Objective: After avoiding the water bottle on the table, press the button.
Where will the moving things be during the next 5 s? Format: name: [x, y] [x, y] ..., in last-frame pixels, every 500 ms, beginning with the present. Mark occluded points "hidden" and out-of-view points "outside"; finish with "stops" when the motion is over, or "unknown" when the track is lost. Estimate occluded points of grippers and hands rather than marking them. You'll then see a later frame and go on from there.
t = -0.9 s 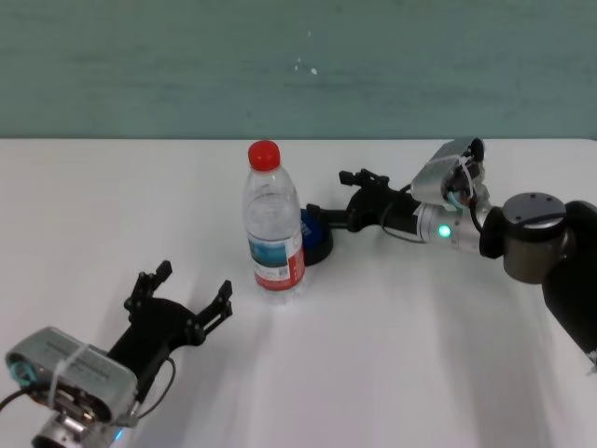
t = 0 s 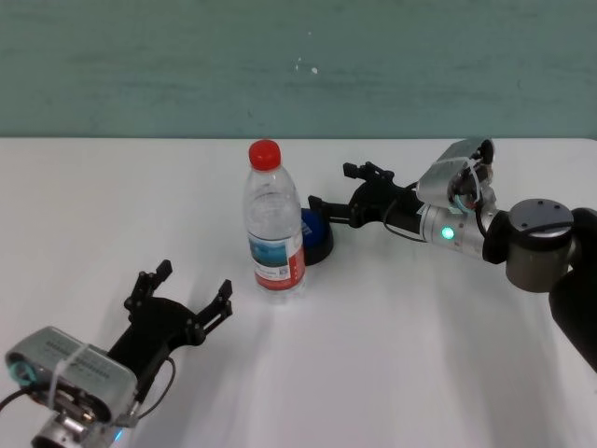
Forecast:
robot's right gripper: [329, 179] [346, 165] [363, 156] [377, 158] [392, 168] [394, 186] [382, 212] [378, 224] [381, 233] [386, 238] [386, 241]

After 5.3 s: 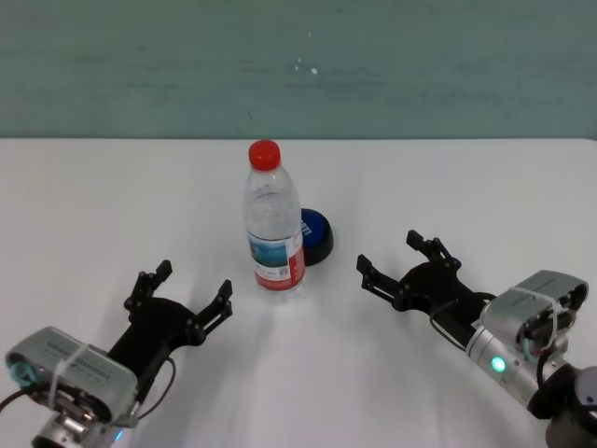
robot's right gripper: [390, 244] [379, 246] [371, 250] [371, 247] [369, 248] [369, 249] [370, 249] [359, 250] [359, 253] [366, 258] [361, 263]

